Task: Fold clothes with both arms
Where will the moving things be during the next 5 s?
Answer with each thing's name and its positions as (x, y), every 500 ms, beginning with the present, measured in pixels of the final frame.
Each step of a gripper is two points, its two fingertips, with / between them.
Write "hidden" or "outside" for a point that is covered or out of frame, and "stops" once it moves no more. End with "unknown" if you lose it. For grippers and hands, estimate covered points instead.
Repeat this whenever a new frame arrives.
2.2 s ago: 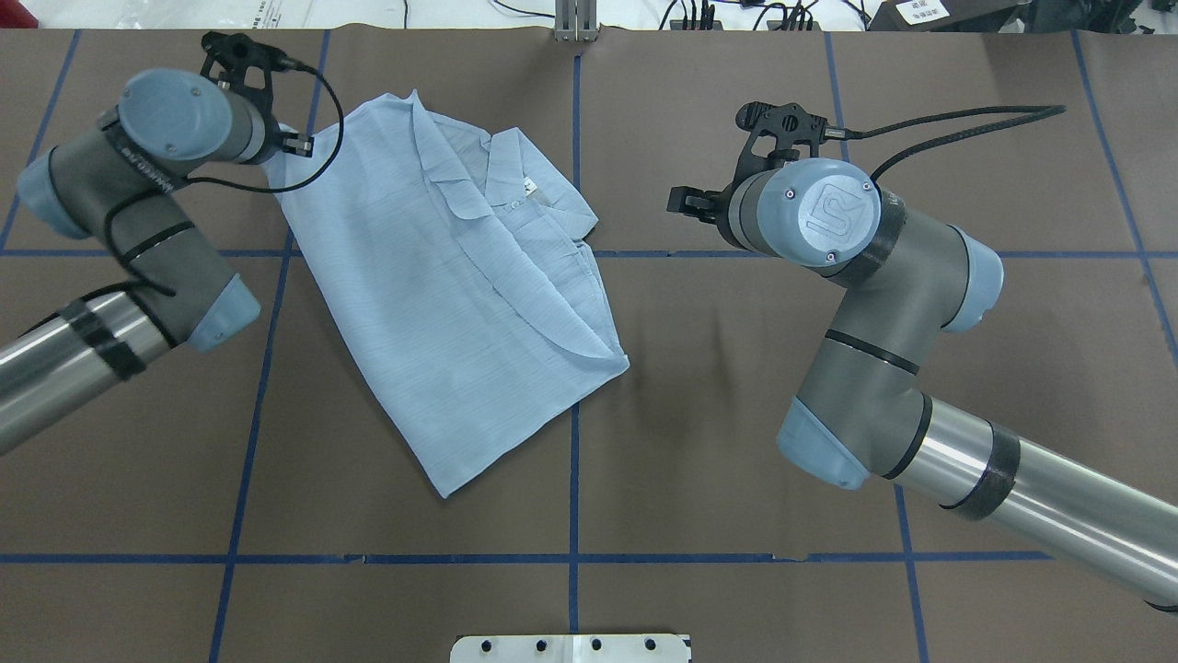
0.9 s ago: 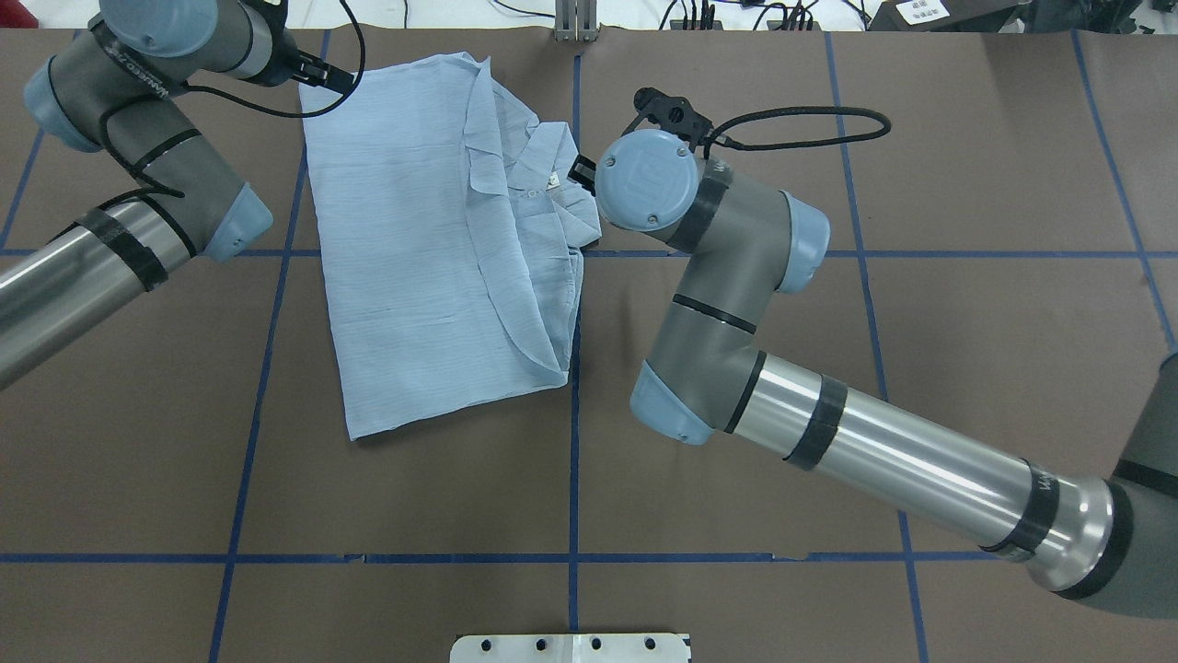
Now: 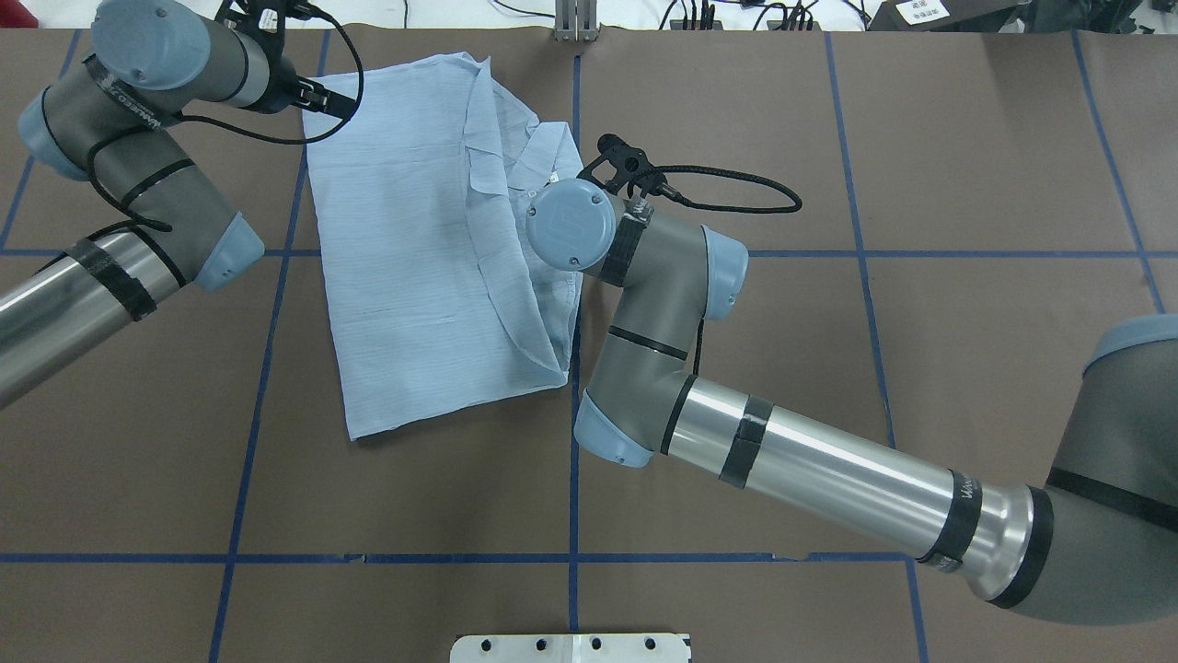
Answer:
light blue shirt: (444, 249) (444, 249) (444, 249) (450, 251) (508, 268) (530, 274) stops
robot's left gripper: (286, 86)/(347, 109) (283, 88)/(344, 111) (283, 89)/(343, 113) (283, 90)/(344, 113) (286, 89)/(347, 113) (287, 91)/(348, 114) (278, 103)/(339, 127) stops
robot's right gripper: (573, 215)/(609, 244) (567, 210)/(600, 237) (573, 217)/(594, 234) (581, 224)/(584, 225) (655, 263)/(658, 265) (658, 272)/(679, 284) (581, 264)/(646, 283) (554, 336)/(624, 333) (565, 394)/(631, 375) (569, 420)/(633, 397) (582, 416)/(644, 392)

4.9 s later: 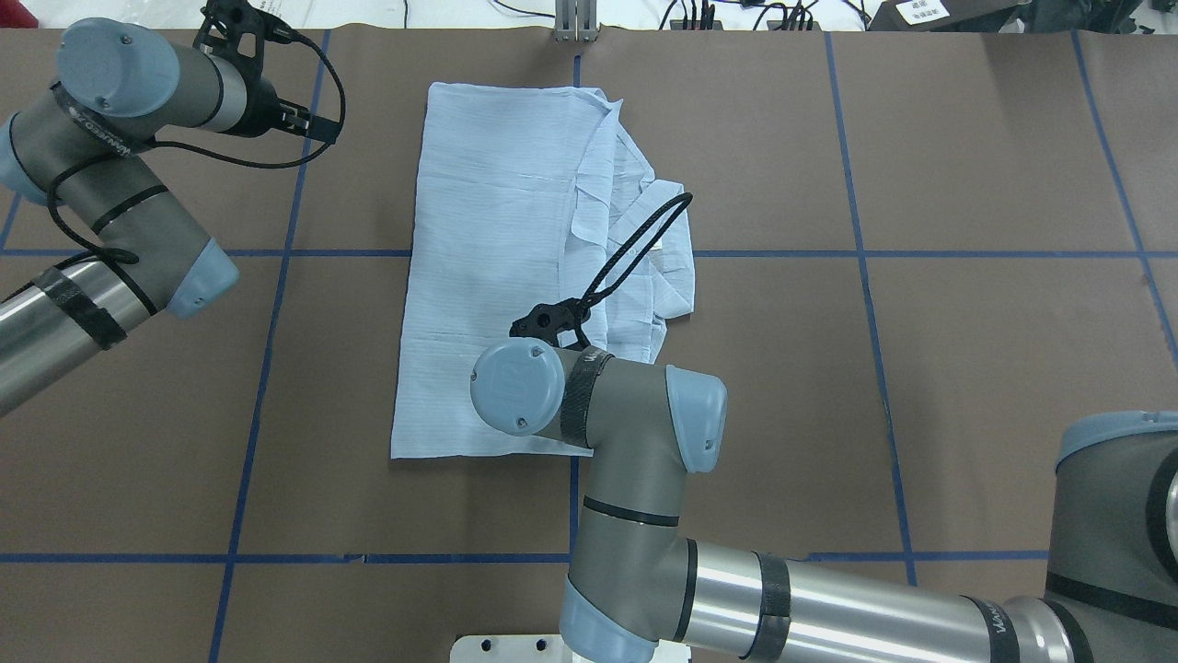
robot's left gripper: (274, 108)/(334, 131) (276, 110)/(336, 134) (277, 111)/(337, 135) (280, 112)/(340, 133) (320, 190)/(381, 201) (361, 338)/(423, 339) (373, 412)/(436, 410) (383, 423)/(429, 422) (393, 433)/(424, 432) (397, 443)/(428, 443) (400, 444)/(432, 444)
robot's right gripper: (578, 419)/(640, 394) (616, 395)/(677, 369) (704, 403)/(769, 378) (702, 383)/(774, 361) (636, 348)/(713, 346) (630, 334)/(703, 356) (630, 334)/(703, 359) (630, 334)/(702, 360) (629, 337)/(701, 362) stops

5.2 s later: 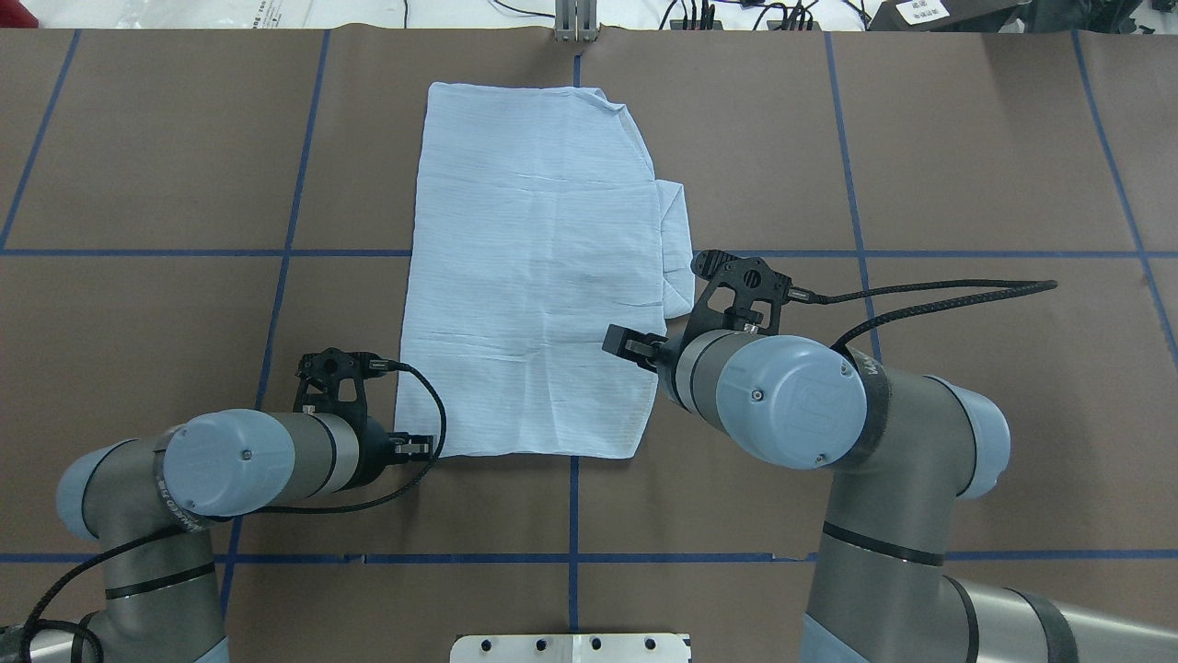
robot's left gripper: (398, 444)/(431, 444) (393, 446)/(428, 446) (403, 445)/(425, 446) (417, 444)/(417, 444) (420, 443)/(420, 443) (422, 442)/(422, 442) (423, 442)/(423, 442) (422, 442)/(423, 442) (422, 442)/(422, 442) (423, 442)/(424, 442) (438, 442)/(439, 442)
robot's right gripper: (626, 344)/(698, 369) (624, 347)/(696, 372) (622, 350)/(695, 374) (615, 370)/(683, 402) (601, 421)/(647, 460) (574, 432)/(614, 471) (562, 432)/(599, 471) (558, 432)/(594, 471) (561, 430)/(584, 457) (571, 435)/(572, 435) (590, 424)/(590, 425)

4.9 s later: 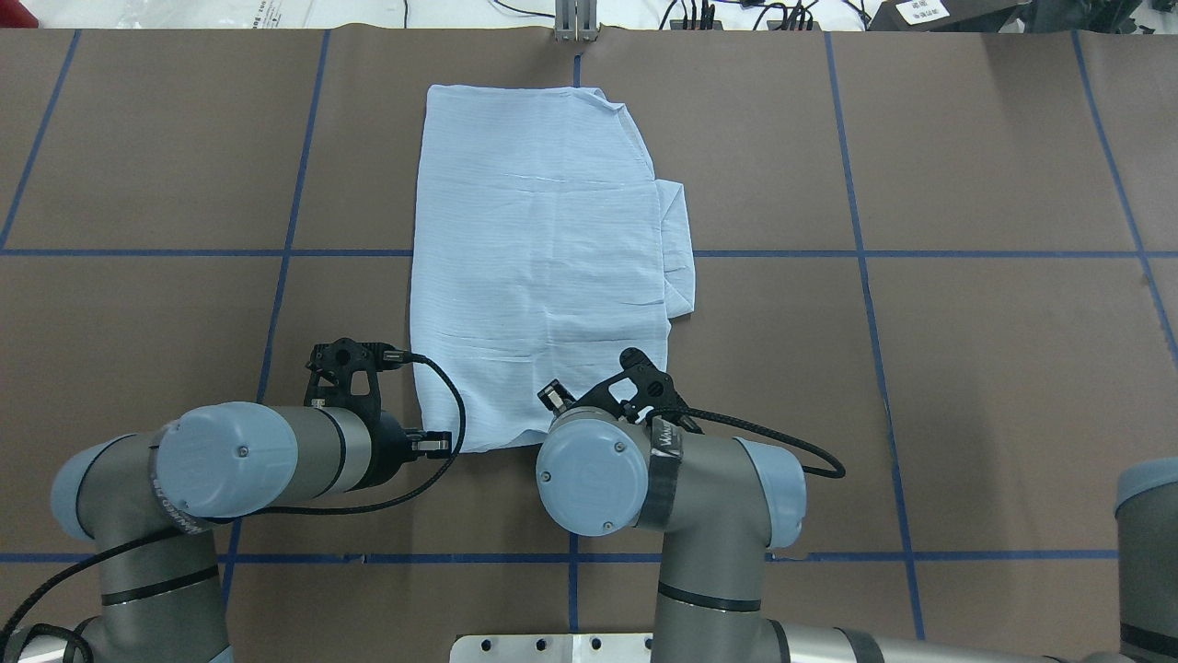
light blue shirt: (541, 271) (559, 341) (560, 409) (554, 387) (554, 370) (553, 353) (551, 341) (549, 329) stops
robot's left gripper: (436, 441)/(436, 441) (454, 488)/(454, 488) (440, 600)/(440, 600) (441, 577)/(442, 577) (455, 425)/(455, 425) (446, 291)/(447, 291) (452, 249)/(452, 249) (436, 234)/(436, 234) (411, 216)/(436, 219) (351, 228)/(420, 243) (224, 234)/(298, 265)
robot's right gripper: (583, 423)/(583, 424) (616, 476)/(617, 477) (638, 522)/(639, 523) (631, 461)/(632, 462) (609, 354)/(610, 355) (591, 288)/(592, 289) (586, 257)/(586, 257) (586, 236)/(588, 238) (561, 193)/(606, 221) (592, 174)/(655, 202) (816, 155)/(895, 158)

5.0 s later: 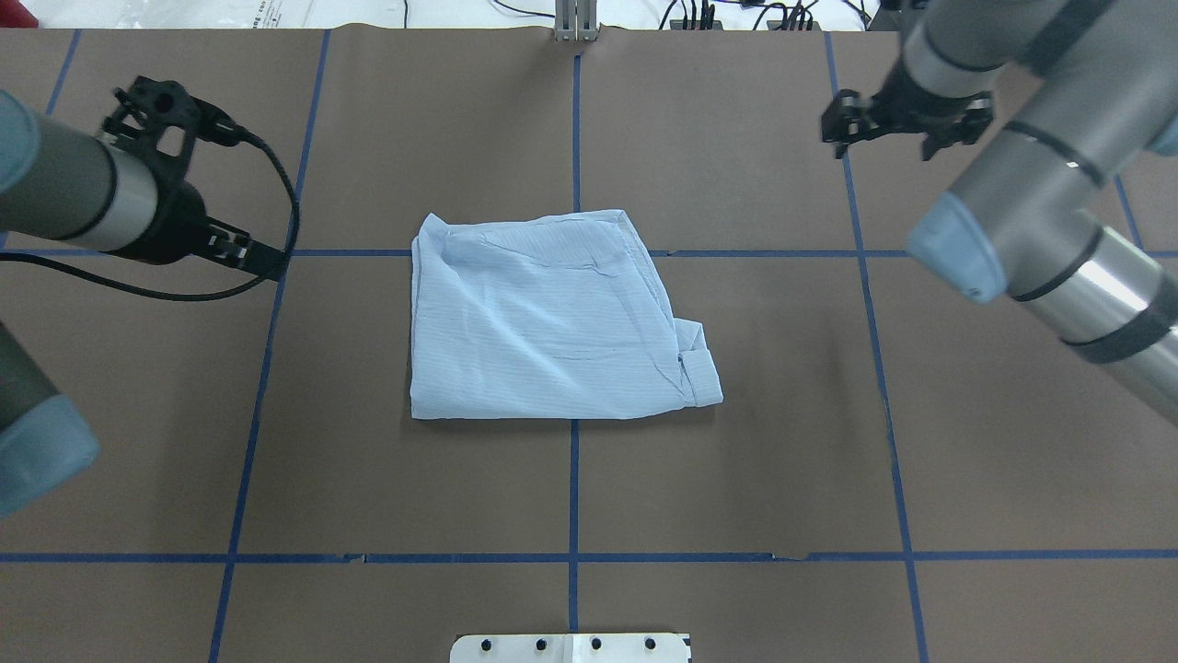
robot's left gripper: (202, 230)/(276, 263) outside outside outside outside outside outside stops
robot's right gripper: (848, 153)/(928, 153) (1176, 176)/outside outside outside outside stops

